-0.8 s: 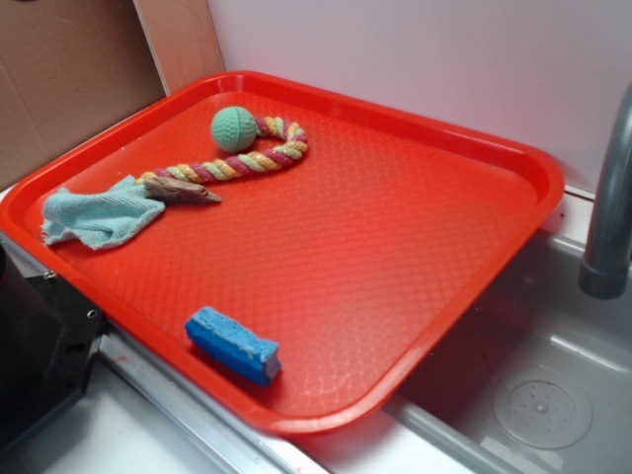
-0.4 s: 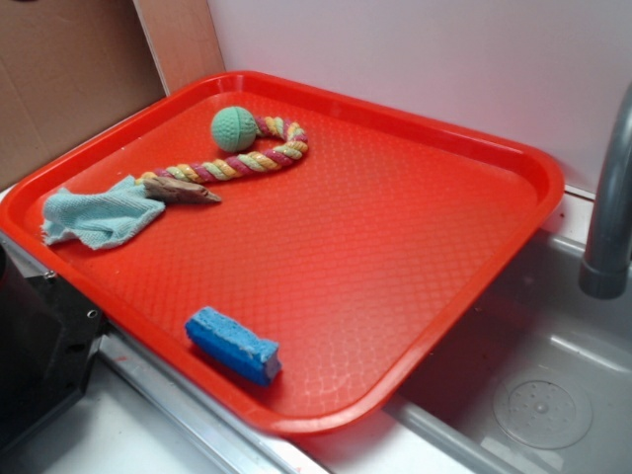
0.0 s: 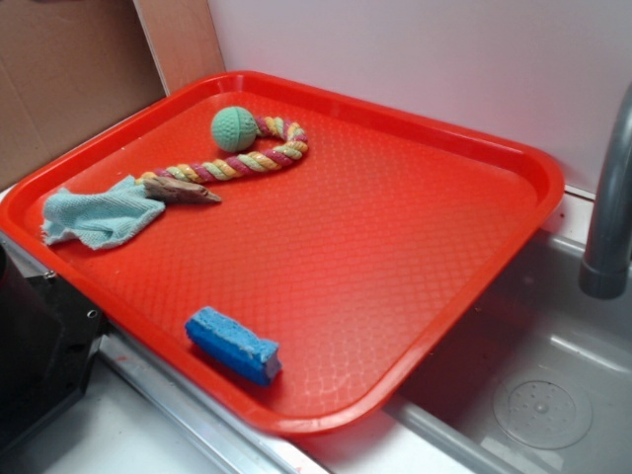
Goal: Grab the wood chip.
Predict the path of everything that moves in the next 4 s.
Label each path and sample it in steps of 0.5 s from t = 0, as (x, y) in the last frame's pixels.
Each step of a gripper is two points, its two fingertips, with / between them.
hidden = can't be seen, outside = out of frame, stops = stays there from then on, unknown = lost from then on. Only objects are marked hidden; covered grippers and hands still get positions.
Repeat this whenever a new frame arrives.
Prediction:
brown wood chip: (181, 191) (181, 191) (181, 191) (182, 190) (189, 184) (195, 179) (202, 175) (196, 146) (180, 88)
robot's right gripper: (6, 6)/(80, 2) (105, 86)/(189, 57) (142, 152)/(205, 112) (154, 187)/(213, 148) (158, 214)/(217, 176) (180, 204)/(224, 174) (196, 194)/(219, 179) (190, 190)/(214, 177) (179, 103)/(207, 89)

